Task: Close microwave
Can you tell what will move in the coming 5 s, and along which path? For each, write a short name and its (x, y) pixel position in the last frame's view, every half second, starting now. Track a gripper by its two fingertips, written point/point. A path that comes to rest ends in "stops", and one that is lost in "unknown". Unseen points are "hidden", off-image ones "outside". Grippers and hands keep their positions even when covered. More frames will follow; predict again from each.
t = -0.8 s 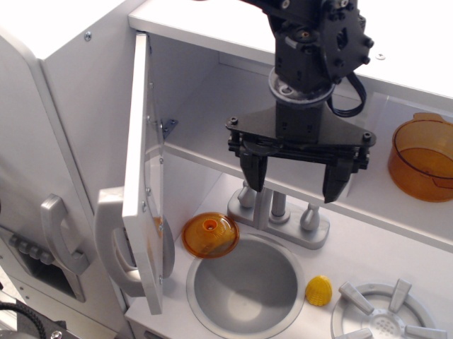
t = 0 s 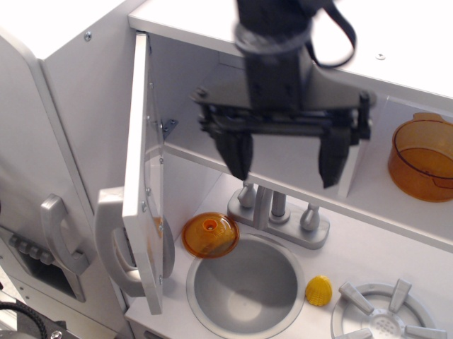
white microwave door: (144, 173) (144, 173) (144, 173) (147, 173) (168, 169) (204, 157) (226, 148) (226, 148) (226, 148) (229, 146) (233, 142)
black robot gripper: (241, 179)/(328, 187) (110, 173)/(197, 184) (62, 168)/(138, 170) (102, 156)/(177, 155) (152, 175)/(227, 173) (215, 175)/(298, 174) (277, 161)/(369, 155) (172, 242)/(256, 254) (144, 239)/(218, 252) (161, 204)/(228, 213) (185, 174)/(250, 180)

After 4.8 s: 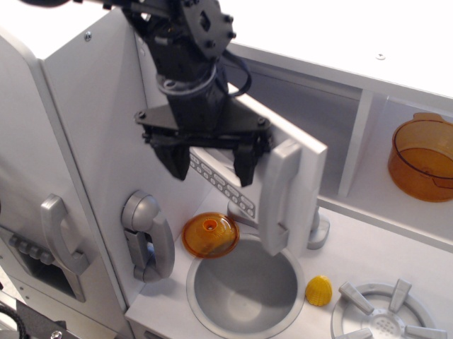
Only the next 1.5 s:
white microwave door: (231, 145) (237, 137) (243, 128) (249, 120)
black robot gripper: (180, 179)/(246, 186) (193, 167)/(257, 172) (205, 154)/(269, 158) (217, 142)/(280, 144)

